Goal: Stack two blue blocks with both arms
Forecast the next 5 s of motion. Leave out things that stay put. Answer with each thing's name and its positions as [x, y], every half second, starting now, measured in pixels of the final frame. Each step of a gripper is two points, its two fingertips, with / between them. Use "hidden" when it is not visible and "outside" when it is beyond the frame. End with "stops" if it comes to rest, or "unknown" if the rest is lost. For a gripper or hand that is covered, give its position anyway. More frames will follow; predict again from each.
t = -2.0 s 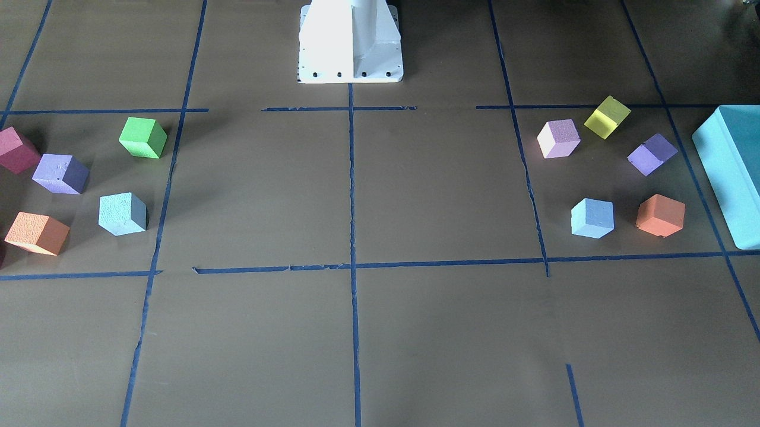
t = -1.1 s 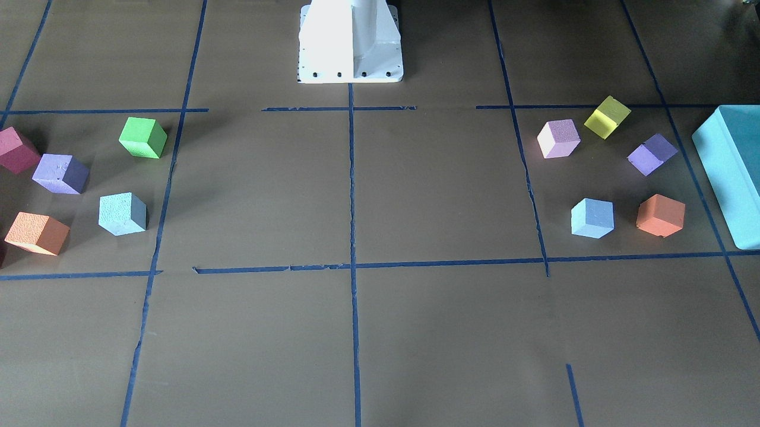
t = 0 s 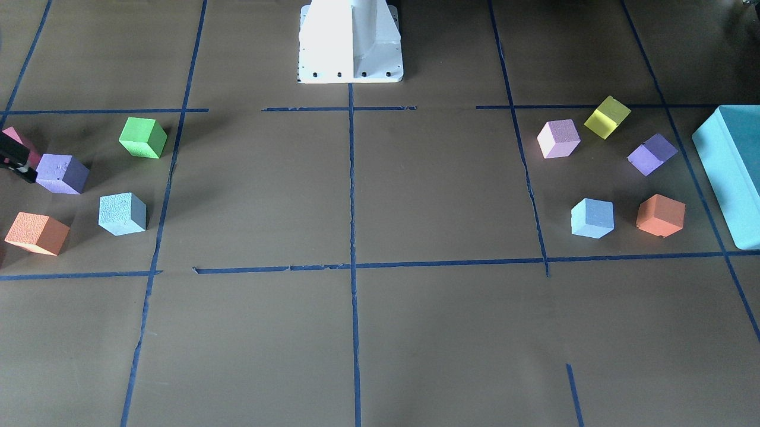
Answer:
light blue foam block: [122, 213] [122, 213] [122, 214] [121, 214] [118, 214] [129, 212] [207, 205] [272, 205] [333, 206] [359, 207] [356, 207]
robot's right gripper: [34, 180]/outside [108, 188]/[60, 196] [130, 201]/[84, 211] [140, 207]/[96, 216] [136, 209]/[106, 216] [131, 205]/[102, 211] [208, 197]/[177, 202] [337, 202]/[309, 203] [374, 206]/[347, 206] [370, 204]/[345, 205] [365, 205]/[339, 205]

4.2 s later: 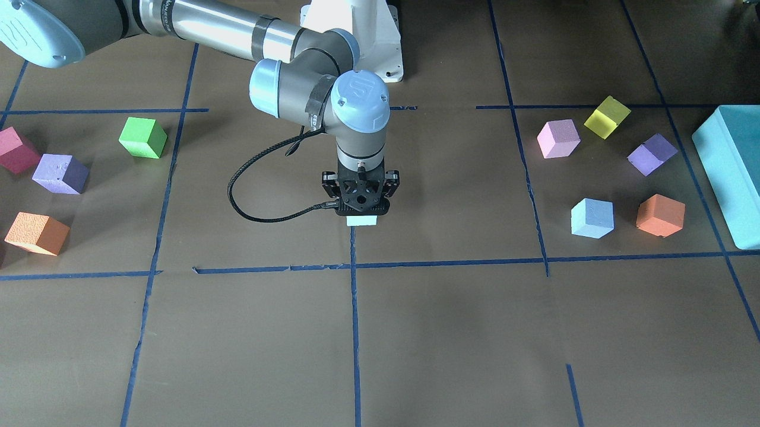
robot's left gripper: outside outside outside outside outside outside/[756, 122] [695, 149]/[646, 142] [646, 201]/[603, 195] [627, 213]/[586, 207] [612, 218]/[573, 212] [599, 219]/[574, 215]
robot's right gripper: [374, 205]/[348, 205] [367, 205]/[342, 205] [370, 204]/[335, 204] [374, 206]/[331, 206] [364, 177]/[314, 176] [262, 187]/[204, 187] [61, 210]/outside outside outside stops

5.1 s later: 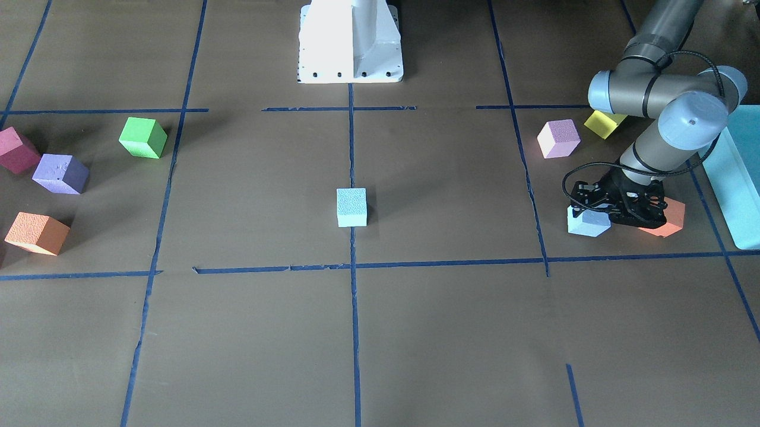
light blue foam block: [589, 217] [552, 198] [499, 182] [408, 172] [367, 188] [356, 193] stops
robot's left gripper: [598, 218]/[574, 215] [583, 199]/[556, 196] [507, 176]/[479, 175] [416, 167]/[389, 167] [373, 187]/[347, 188] [363, 192]/[339, 192] [361, 194]/[337, 194] [364, 195]/[339, 195] [374, 192]/[329, 193] [374, 178]/[326, 178] [457, 169]/[407, 167]

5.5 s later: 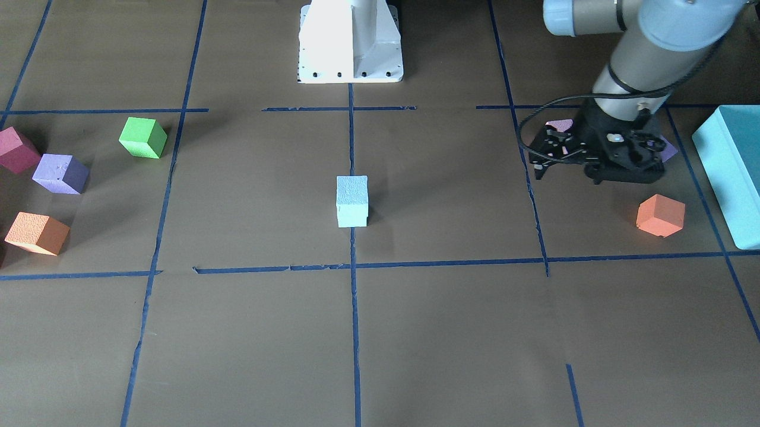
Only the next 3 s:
robot's left gripper: [589, 180]/[536, 176] [747, 179]/[690, 173] outside outside outside stops

